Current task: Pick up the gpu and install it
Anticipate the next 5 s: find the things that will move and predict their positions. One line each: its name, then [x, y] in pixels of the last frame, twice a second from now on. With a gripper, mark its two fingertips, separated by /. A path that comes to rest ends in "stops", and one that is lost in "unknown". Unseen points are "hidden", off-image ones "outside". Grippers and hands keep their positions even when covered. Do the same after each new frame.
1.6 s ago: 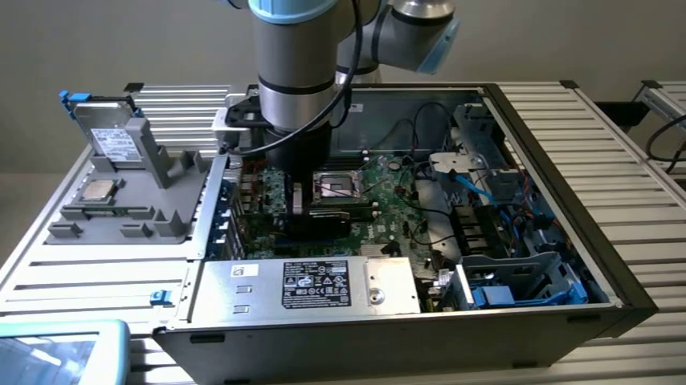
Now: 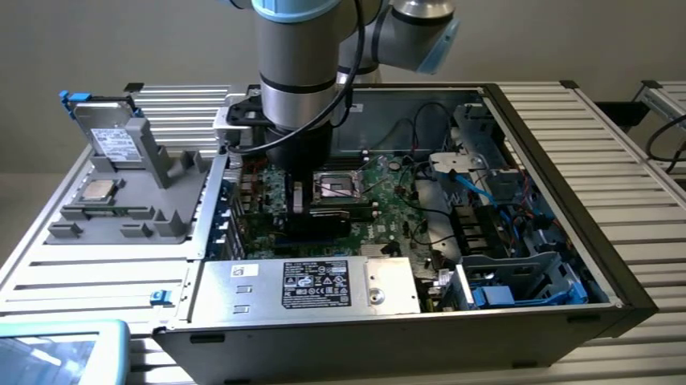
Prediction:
gripper: [299, 220]/[299, 229] [299, 220]/[299, 229] [298, 216]/[298, 232] [298, 208]/[297, 228] [297, 198]/[296, 217] [296, 198]/[296, 206] [294, 202]/[294, 203] [286, 205]/[286, 206] [283, 210]/[283, 211] stops

